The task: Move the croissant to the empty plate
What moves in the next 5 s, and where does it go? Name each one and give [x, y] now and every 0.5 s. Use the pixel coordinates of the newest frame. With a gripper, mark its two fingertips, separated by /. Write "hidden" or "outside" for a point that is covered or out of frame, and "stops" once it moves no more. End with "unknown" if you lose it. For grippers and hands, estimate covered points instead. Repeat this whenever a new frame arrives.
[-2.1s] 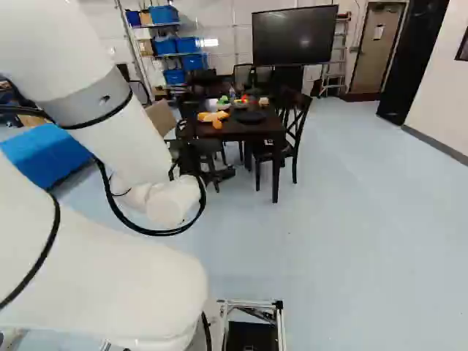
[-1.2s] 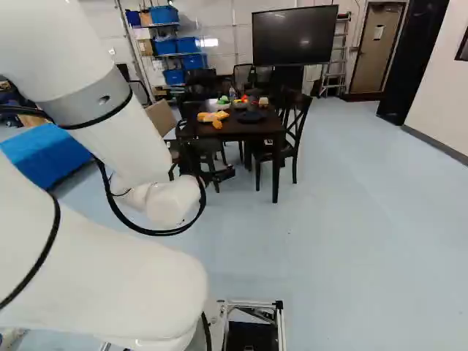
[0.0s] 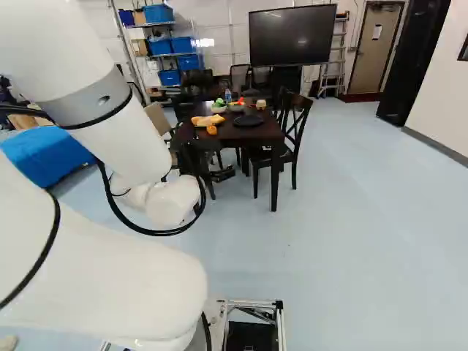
golden-brown croissant: [211, 129] [214, 135] [220, 142] [226, 151] [225, 162] [223, 168] [222, 171] [221, 177] [220, 183] stops

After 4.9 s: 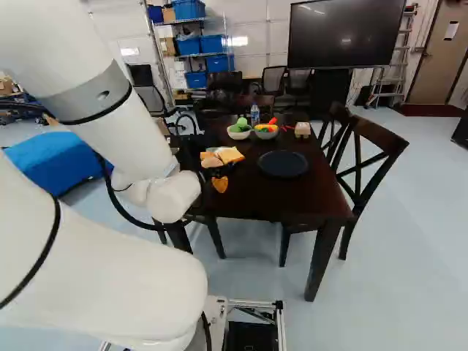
black gripper with orange fingertips: [203, 165]/[235, 167] [206, 162]/[238, 165] [203, 167]/[236, 170] [199, 169]/[234, 172] [196, 172]/[233, 175] [193, 174]/[231, 178] [193, 174]/[229, 176] [195, 173]/[232, 174] [198, 174]/[234, 172] [201, 175]/[236, 171] [203, 176]/[238, 171]

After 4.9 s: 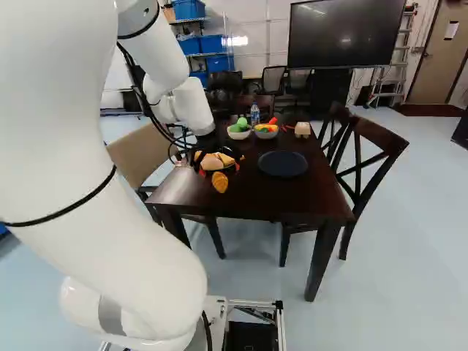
black gripper with orange fingertips: [203, 175]/[238, 170] [204, 179]/[237, 174] [204, 183]/[237, 179] [204, 184]/[237, 180] [204, 184]/[237, 179] [204, 182]/[236, 177] [206, 181]/[234, 176] [209, 182]/[232, 177] [211, 182]/[230, 178] [212, 182]/[228, 179] [216, 179]/[231, 176]

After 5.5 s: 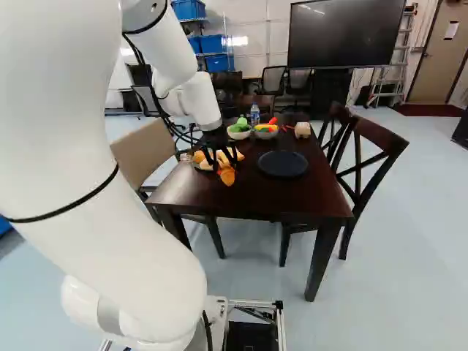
golden-brown croissant: [227, 175] [235, 166] [245, 157] [253, 154] [262, 150] [270, 149] [278, 151] [279, 155] [280, 158] [280, 161] [281, 162]
black gripper with orange fingertips: [220, 174]/[235, 171] [227, 164]/[242, 161] [237, 155]/[252, 153] [246, 150]/[260, 150] [255, 147]/[269, 147] [263, 146]/[277, 146] [271, 148]/[285, 148] [270, 150]/[286, 151] [265, 147]/[287, 148] [260, 143]/[288, 144] [257, 138]/[289, 139]

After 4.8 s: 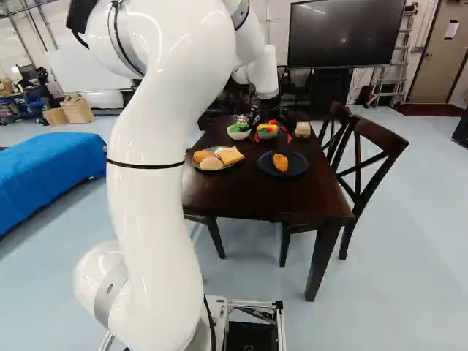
black gripper with orange fingertips: [257, 141]/[289, 143] [257, 134]/[289, 135] [256, 126]/[290, 127] [255, 122]/[290, 123] [253, 124]/[288, 124] [249, 127]/[283, 127] [241, 131]/[276, 131] [234, 135]/[270, 135] [230, 137]/[265, 138] stops

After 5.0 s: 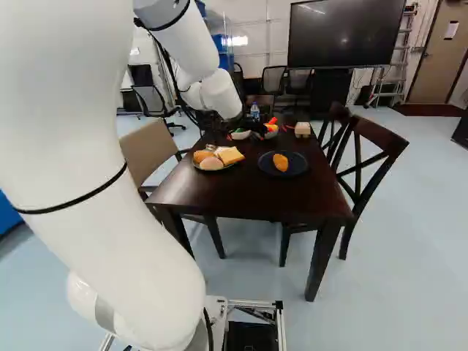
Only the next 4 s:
black gripper with orange fingertips: [229, 139]/[264, 139] [226, 141]/[261, 140] [221, 145]/[255, 144] [215, 149]/[249, 149] [210, 156]/[243, 158] [205, 162]/[238, 165] [203, 166]/[235, 169] stops

